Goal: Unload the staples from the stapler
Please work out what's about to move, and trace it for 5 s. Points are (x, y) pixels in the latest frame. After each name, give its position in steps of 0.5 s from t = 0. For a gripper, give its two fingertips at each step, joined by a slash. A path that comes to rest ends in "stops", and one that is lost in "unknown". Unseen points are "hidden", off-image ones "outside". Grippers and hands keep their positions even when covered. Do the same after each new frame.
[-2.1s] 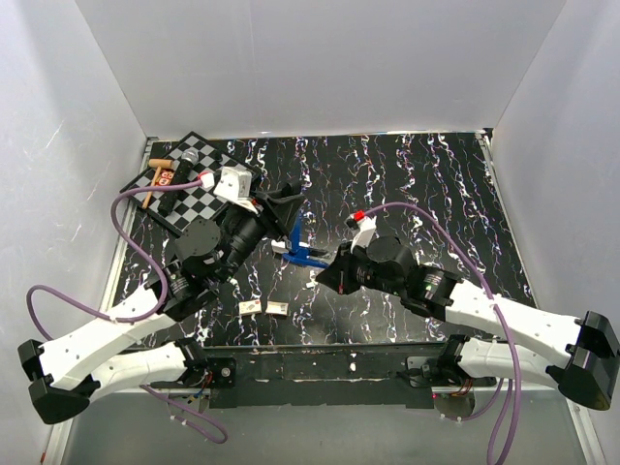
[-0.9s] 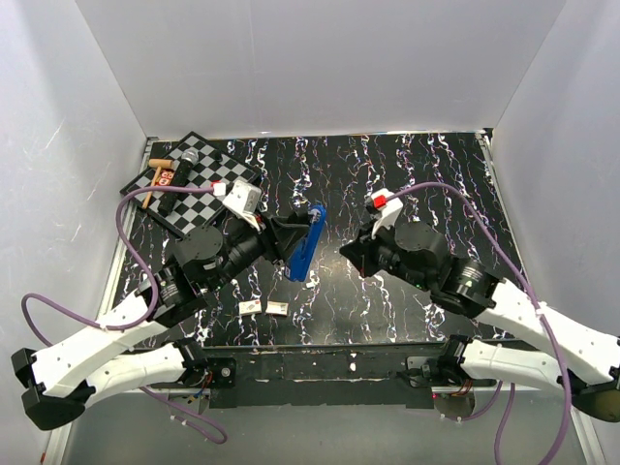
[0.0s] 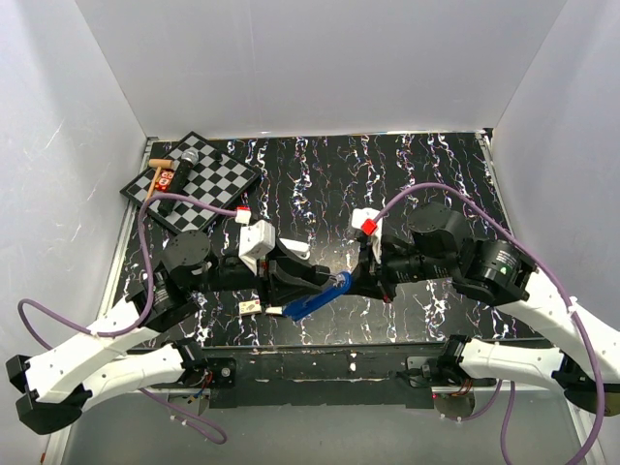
blue stapler: (316, 294) (324, 295) (324, 292) (321, 259) (311, 204) (297, 177) (286, 185) (285, 200) stops
robot's left gripper: (321, 277)/(322, 287) (330, 281)/(330, 291) (327, 281)/(327, 291) (319, 246)/(323, 255) (311, 191)/(319, 196) (294, 155)/(302, 158) (286, 170)/(293, 171) (286, 180)/(292, 181) (282, 173)/(299, 176) (276, 155)/(295, 161) (276, 199)/(293, 211)
robot's right gripper: (341, 289)/(341, 289) (331, 307)/(331, 307) (332, 306)/(332, 306) (354, 281)/(354, 281) (361, 277)/(361, 277) (357, 278)/(357, 278) (351, 281)/(351, 281) (346, 284)/(346, 284) (344, 286)/(344, 286) (346, 289)/(349, 286) (344, 289)/(353, 280)

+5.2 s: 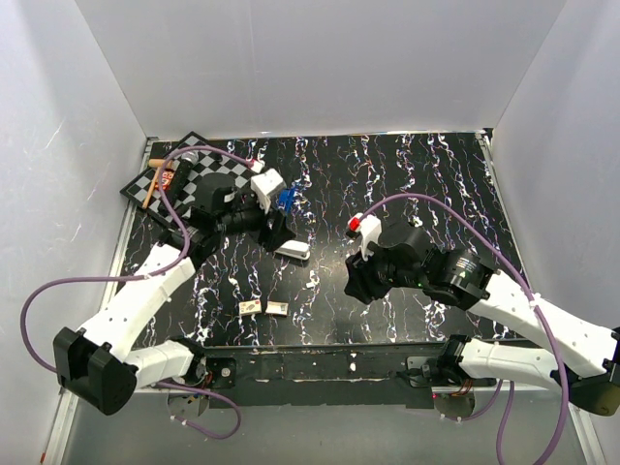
white stapler: (291, 249) (291, 249) (291, 249) (291, 249) (292, 247) (295, 244) (298, 243) (309, 257) (308, 274) (304, 280) (304, 282)
robot's left gripper: (282, 217)/(296, 233) (294, 232)/(302, 255) (296, 237)/(299, 259) (301, 235)/(303, 258) (303, 240)/(304, 256) (303, 246)/(303, 253) (309, 237)/(310, 244) (318, 252)/(319, 260) (316, 266)/(315, 275) (314, 273)/(313, 282) (313, 274)/(312, 282)
robot's right gripper: (345, 290)/(356, 279) (345, 294)/(358, 280) (341, 298)/(353, 283) (336, 302)/(348, 287) (335, 301)/(346, 287) (335, 303)/(346, 288) (343, 298)/(354, 283) (340, 283)/(351, 264) (328, 283)/(334, 261) (320, 286)/(324, 266) (315, 284)/(317, 274)

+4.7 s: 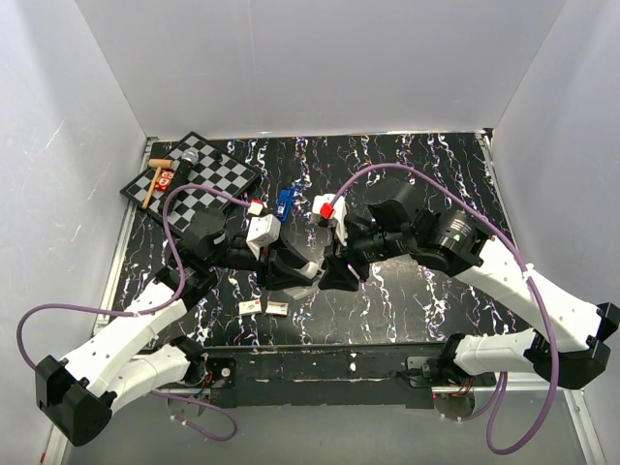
white stapler: (303, 280) (304, 284) (301, 288) (306, 282) (309, 269) (313, 256) (317, 247) (317, 248) (314, 251) (308, 249) (308, 249)
robot's left gripper: (313, 273)/(312, 282) (313, 276)/(312, 285) (308, 272)/(308, 281) (311, 267)/(311, 276) (314, 254)/(315, 262) (320, 241)/(322, 248) (321, 229)/(324, 233) (323, 225)/(328, 228) (323, 225)/(328, 227) (319, 219)/(325, 221) (320, 218)/(325, 220)
robot's right gripper: (318, 287)/(322, 268) (316, 284)/(317, 278) (327, 303)/(328, 298) (329, 297)/(331, 290) (335, 285)/(341, 269) (333, 247)/(333, 247) (333, 241)/(333, 241) (327, 252)/(327, 252) (318, 260)/(318, 260) (310, 271)/(310, 271) (309, 272)/(309, 272)

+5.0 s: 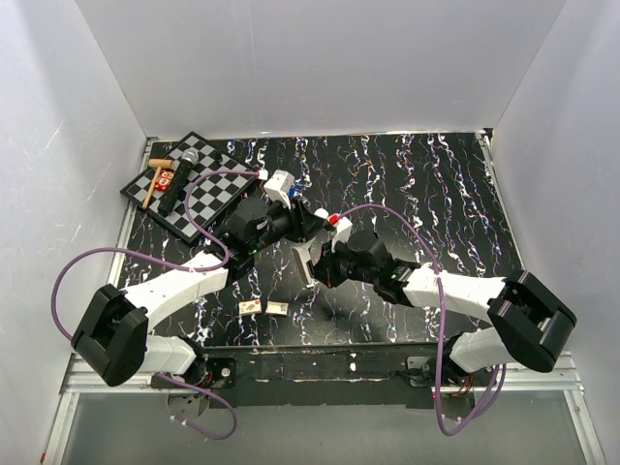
robot's left gripper: (320, 218)/(325, 220) (322, 223)/(327, 225) (324, 224)/(330, 226) (326, 237)/(332, 238) (331, 237)/(337, 239) (334, 240)/(340, 242) (332, 240)/(339, 242) (332, 240)/(339, 242) (332, 238)/(339, 240) (332, 234)/(338, 237) (331, 232)/(338, 235)
robot's right gripper: (309, 272)/(309, 272) (312, 258)/(312, 258) (313, 256)/(313, 256) (312, 265)/(312, 265) stops

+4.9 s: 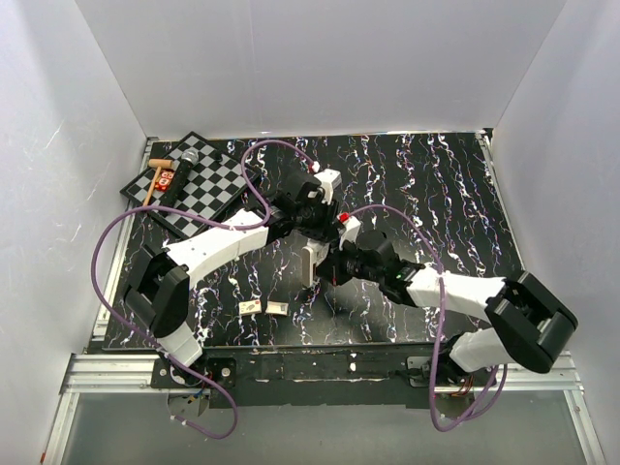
white stapler: (313, 254) (313, 251) (318, 235) (316, 232) (315, 231) (316, 238) (320, 240) (319, 251) (319, 262) (324, 271) (329, 271)
robot's left gripper: (332, 234)/(339, 236) (332, 231)/(339, 233) (331, 218)/(337, 221) (330, 218)/(336, 221) (325, 213)/(331, 217) (324, 221)/(329, 225) (330, 227)/(333, 233) (331, 242)/(331, 251) (332, 257)/(331, 266) (335, 268)/(332, 278) (338, 264)/(337, 274)
robot's right gripper: (314, 271)/(314, 271) (316, 266)/(316, 266) (330, 259)/(330, 259) (342, 253)/(344, 251) (338, 262)/(338, 262) (325, 256)/(325, 256) (328, 248)/(328, 248) (327, 266)/(327, 266) (324, 275)/(324, 275) (329, 288)/(329, 288) (337, 282)/(337, 281)

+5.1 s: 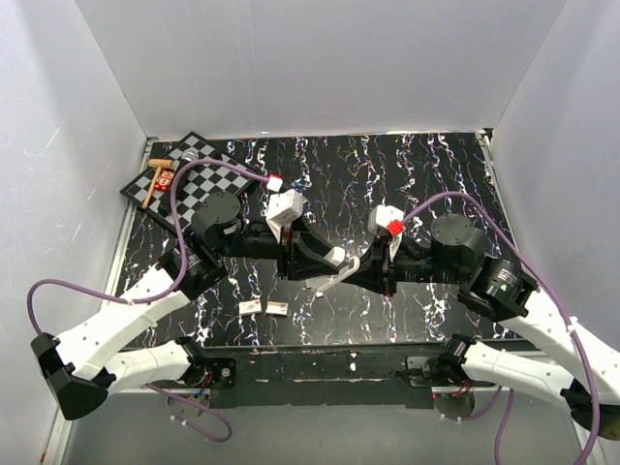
white stapler: (330, 270) (338, 222) (319, 202) (309, 198) (305, 207) stops
robot's left gripper: (339, 261)/(338, 271) (345, 212)/(350, 218) (324, 190)/(332, 193) (312, 187)/(319, 188) (306, 195)/(313, 196) (303, 195)/(319, 198) (298, 187)/(323, 194) (280, 179)/(310, 189) (262, 208)/(292, 219) (246, 229)/(277, 241) (236, 231)/(267, 243)
robot's right gripper: (339, 277)/(340, 275) (350, 263)/(356, 255) (345, 270)/(354, 263) (339, 276)/(351, 266) (338, 279)/(350, 269) (336, 281)/(348, 270) (339, 284)/(352, 272) (333, 286)/(347, 272) (322, 286)/(336, 272) (309, 290)/(324, 277) (303, 283)/(320, 274)

